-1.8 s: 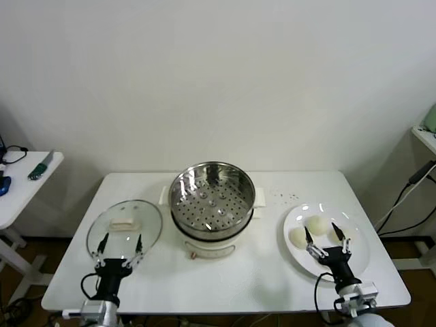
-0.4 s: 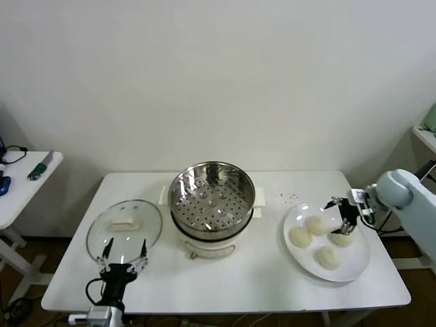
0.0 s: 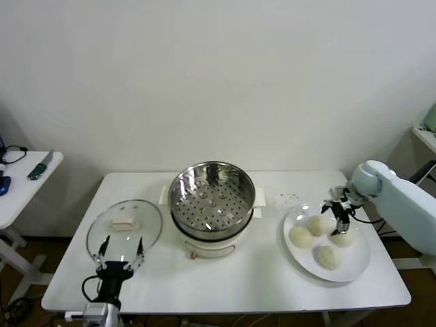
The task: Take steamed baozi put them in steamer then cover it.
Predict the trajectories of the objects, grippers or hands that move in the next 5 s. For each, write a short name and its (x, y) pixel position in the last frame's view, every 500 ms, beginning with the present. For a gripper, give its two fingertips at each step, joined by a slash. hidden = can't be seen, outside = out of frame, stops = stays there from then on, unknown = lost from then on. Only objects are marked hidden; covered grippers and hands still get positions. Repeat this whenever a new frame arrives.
white baozi: (317, 225) (317, 225) (315, 225) (299, 197) (282, 168) (237, 167) (215, 179) (213, 188) stops
robot's left gripper: (110, 233)/(142, 235) (109, 233)/(141, 234) (108, 235)/(140, 236) (107, 237)/(138, 238) (108, 241)/(139, 242) (106, 243)/(137, 245) (105, 246)/(136, 248) (107, 243)/(139, 246) stops
robot's right gripper: (324, 215)/(334, 237) (317, 216)/(328, 237) (316, 218)/(325, 235) (310, 202)/(321, 218) (271, 164)/(289, 175) (223, 164)/(245, 167) (207, 179)/(228, 179) (204, 188)/(227, 187) (206, 183)/(229, 182) (230, 155)/(252, 168) (289, 168)/(299, 190)

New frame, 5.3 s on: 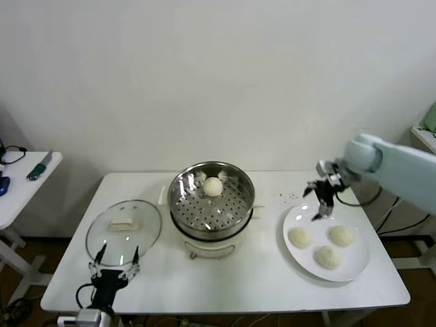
white baozi: (300, 237) (300, 237) (300, 237) (298, 231) (284, 201) (270, 171) (232, 169) (202, 192) (196, 201) (195, 205) (194, 208)
robot's left gripper: (107, 242)/(139, 245) (107, 248)/(138, 250) (107, 249)/(138, 250) (107, 250)/(139, 252) (110, 251)/(142, 253) (113, 247)/(144, 249) (112, 248)/(145, 250) (105, 250)/(138, 251) stops
robot's right gripper: (308, 202)/(316, 225) (311, 224)/(317, 247) (303, 229)/(309, 252) (303, 230)/(308, 250) (304, 213)/(308, 232) (277, 163)/(281, 183) (225, 159)/(229, 178) (202, 185)/(206, 204) (197, 196)/(202, 217) (208, 187)/(215, 209) (263, 181)/(273, 203)

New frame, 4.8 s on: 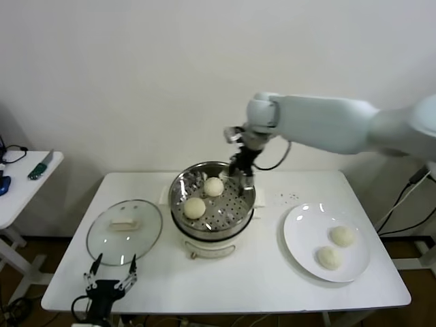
white baozi: (329, 258) (329, 258) (329, 258) (328, 255) (327, 250) (326, 245) (291, 233) (257, 222) (223, 211) (218, 219) (219, 219)
robot's left gripper: (104, 251)/(136, 251) (104, 250)/(137, 251) (102, 254)/(135, 254) (100, 257)/(133, 257) (100, 257)/(133, 257) (103, 256)/(136, 257) (108, 254)/(141, 255) (112, 258)/(144, 260) (111, 258)/(142, 260) (112, 258)/(143, 261) (114, 254)/(145, 258)
robot's right gripper: (237, 177)/(246, 198) (300, 197)/(313, 220) (332, 234)/(345, 258) (330, 246)/(343, 270) (327, 250)/(337, 269) (323, 238)/(334, 256) (290, 189)/(308, 202) (241, 189)/(263, 193) (215, 212)/(237, 210) (209, 221)/(235, 216) (211, 204)/(238, 201)

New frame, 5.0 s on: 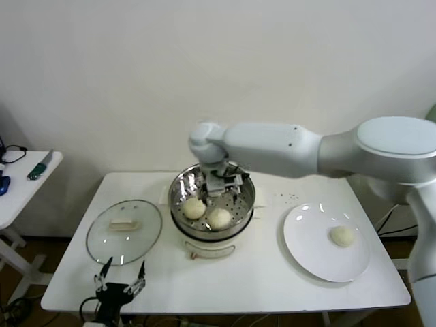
white baozi: (342, 236) (342, 236) (342, 236) (342, 236) (342, 236) (338, 227) (334, 217) (291, 174) (249, 170) (234, 188) (233, 197)
robot's left gripper: (114, 254)/(145, 258) (119, 250)/(150, 254) (119, 246)/(150, 250) (120, 249)/(151, 253) (118, 250)/(149, 253) (118, 249)/(149, 252) (121, 248)/(152, 251) (132, 242)/(163, 247) (132, 239)/(163, 245) (129, 237)/(160, 244) (128, 236)/(159, 242)
robot's right gripper: (211, 204)/(238, 201) (259, 176)/(282, 190) (318, 195)/(331, 217) (343, 217)/(354, 239) (344, 225)/(354, 247) (342, 229)/(350, 247) (335, 212)/(341, 229) (296, 165)/(300, 181) (252, 163)/(255, 180) (237, 181)/(240, 198) (237, 189)/(242, 209)

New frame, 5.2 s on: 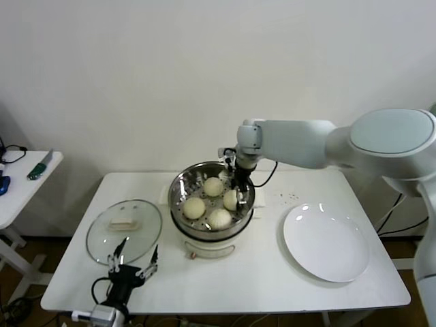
robot's left gripper: (128, 236)/(159, 243) (126, 235)/(157, 241) (124, 229)/(155, 236) (122, 222)/(154, 229) (113, 216)/(143, 227) (119, 216)/(136, 232) (125, 212)/(132, 229) (121, 207)/(126, 224) (119, 201)/(123, 218) (120, 200)/(124, 215) (124, 206)/(125, 211)
robot's right gripper: (236, 188)/(241, 209) (237, 172)/(242, 194) (248, 153)/(247, 178) (271, 153)/(259, 175) (289, 163)/(271, 181) (316, 187)/(293, 196) (332, 210)/(308, 216) (338, 213)/(314, 218) (337, 216)/(313, 221) (334, 218)/(310, 224) (333, 220)/(309, 225)

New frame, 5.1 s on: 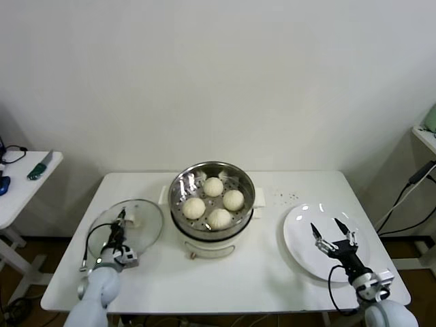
glass lid with white handle: (126, 230) (115, 224) (107, 211) (140, 196) (181, 187) (206, 191) (211, 195) stops
robot's left gripper: (124, 207)/(125, 210) (114, 199)/(115, 200) (99, 185)/(100, 187) (130, 166)/(131, 168) (178, 154)/(179, 156) (209, 162)/(209, 164) (210, 165)/(211, 167) (211, 167)/(211, 169) (211, 168)/(211, 170) (211, 170)/(211, 173) (209, 165)/(212, 180)
robot's right gripper: (333, 221)/(309, 226) (336, 218)/(312, 223) (335, 215)/(310, 221) (328, 212)/(304, 219) (331, 214)/(307, 220) (337, 218)/(312, 223) (337, 220)/(313, 225) stops

